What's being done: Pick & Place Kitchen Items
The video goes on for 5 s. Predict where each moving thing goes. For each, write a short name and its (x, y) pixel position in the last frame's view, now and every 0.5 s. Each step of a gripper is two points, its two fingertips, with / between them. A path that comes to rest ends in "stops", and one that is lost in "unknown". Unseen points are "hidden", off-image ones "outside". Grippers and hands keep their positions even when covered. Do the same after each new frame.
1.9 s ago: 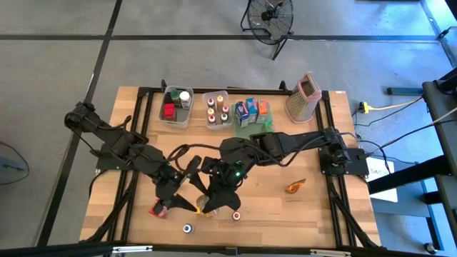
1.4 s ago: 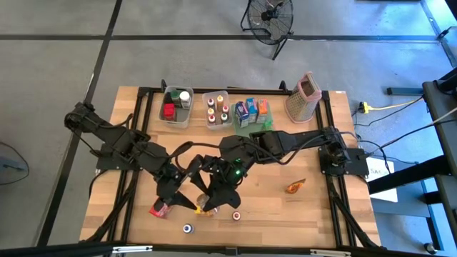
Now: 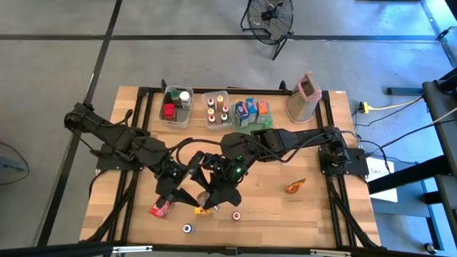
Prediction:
clear spice jar: (206, 201) (204, 198) (202, 196) (201, 189) (198, 180) (199, 168) (198, 165) stops
robot's left gripper: (215, 194)/(203, 207) (214, 192)/(203, 205) (198, 168)/(190, 186) (189, 172)/(181, 190) (191, 165)/(185, 183) (197, 168)/(193, 186) (203, 160)/(201, 178) (210, 158)/(208, 176) stops
robot's right gripper: (201, 202)/(200, 195) (200, 201)/(199, 194) (199, 202)/(198, 194) (197, 194)/(195, 184) (196, 187)/(194, 173) (195, 175)/(193, 161) (194, 172)/(193, 157) stops

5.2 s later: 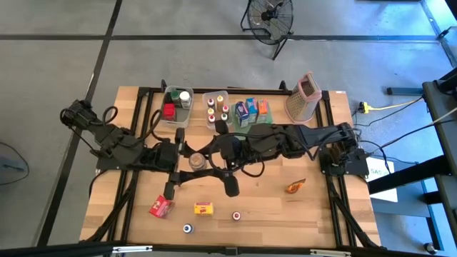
clear spice jar: (198, 162) (198, 163) (198, 163) (206, 163) (214, 175) (208, 192) (208, 194) (207, 195) (205, 193) stops
robot's left gripper: (210, 159)/(208, 172) (210, 159)/(208, 175) (209, 159)/(206, 177) (203, 157)/(201, 174) (195, 166)/(191, 179) (200, 181)/(195, 189) (205, 183)/(199, 191) (211, 188)/(203, 196) (210, 191)/(202, 198) stops
robot's right gripper: (193, 172)/(192, 157) (193, 172)/(192, 157) (194, 172)/(192, 157) (204, 168)/(202, 153) (216, 189)/(214, 179) (205, 199)/(204, 192) (204, 200)/(203, 194) (204, 200)/(202, 193) (202, 196)/(200, 190) (201, 192)/(200, 186) (202, 192)/(201, 186)

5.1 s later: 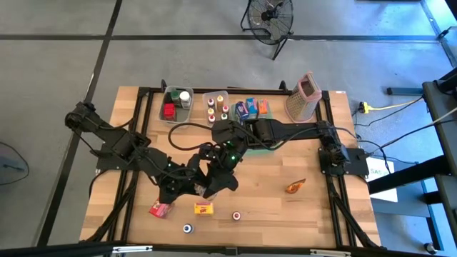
clear spice jar: (206, 191) (206, 191) (206, 191) (204, 191) (204, 189) (200, 195) (192, 176) (182, 143) (177, 114) (177, 102) hidden
robot's left gripper: (210, 193)/(203, 199) (210, 193)/(203, 199) (210, 193)/(203, 199) (209, 192)/(202, 199) (207, 192)/(201, 198) (207, 189)/(200, 196) (201, 182)/(195, 189) (183, 134)/(181, 145) (180, 108)/(180, 118) (176, 97)/(179, 105) (175, 104)/(179, 110)
robot's right gripper: (202, 192)/(201, 186) (203, 191)/(202, 185) (203, 190)/(202, 183) (201, 187)/(200, 179) (199, 183)/(198, 175) (202, 177)/(200, 170) (214, 156)/(215, 150) (241, 151)/(246, 142) (251, 139)/(255, 127) (256, 110)/(262, 96) (261, 100)/(266, 87)

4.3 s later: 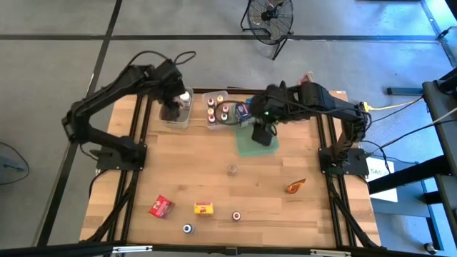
clear spice jar: (177, 102) hidden hidden hidden hidden hidden hidden hidden hidden hidden (182, 114)
robot's left gripper: (176, 100)/(179, 108) (176, 101)/(180, 108) (177, 105)/(180, 112) (173, 110)/(177, 116) (174, 106)/(179, 112) (174, 109)/(180, 113) (173, 109)/(180, 112) (176, 112)/(183, 114) (176, 113)/(184, 115) (178, 113)/(186, 115) (178, 110)/(188, 113)
robot's right gripper: (252, 126)/(256, 112) (260, 102)/(265, 89) (261, 97)/(266, 84) (260, 99)/(265, 86) (258, 99)/(263, 87) (256, 101)/(260, 88) (255, 105)/(259, 92) stops

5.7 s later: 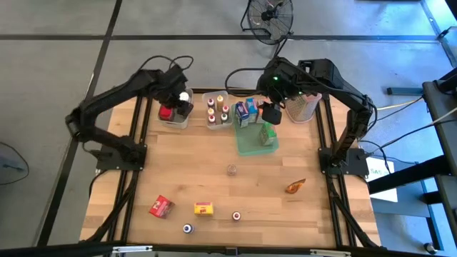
robot's left gripper: (176, 106)/(185, 112) (181, 119)/(187, 127) (177, 157)/(177, 168) (178, 177)/(174, 191) (180, 200)/(174, 216) (185, 225)/(180, 241) (189, 223)/(186, 238) stops
robot's right gripper: (259, 107)/(262, 94) (256, 123)/(255, 110) (250, 153)/(248, 140) (235, 204)/(235, 188) (232, 245)/(230, 226) outside/(242, 245) outside outside stops

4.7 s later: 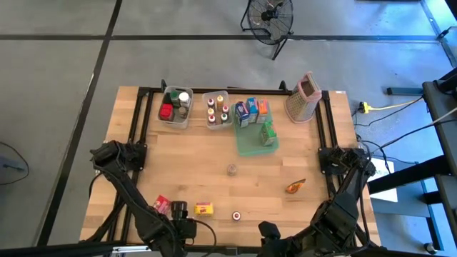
robot's left gripper: (188, 220)/(187, 235) (189, 222)/(188, 237) (189, 223)/(187, 237) (189, 223)/(188, 235) (188, 222)/(188, 231) (184, 231)/(183, 240) (180, 219)/(180, 229) (207, 162)/(207, 171) (194, 86)/(196, 94) (199, 72)/(202, 79) (206, 79)/(208, 85)
robot's right gripper: outside outside outside outside outside outside outside outside (258, 239)/(254, 219) (244, 214)/(243, 196) (253, 204)/(251, 186)

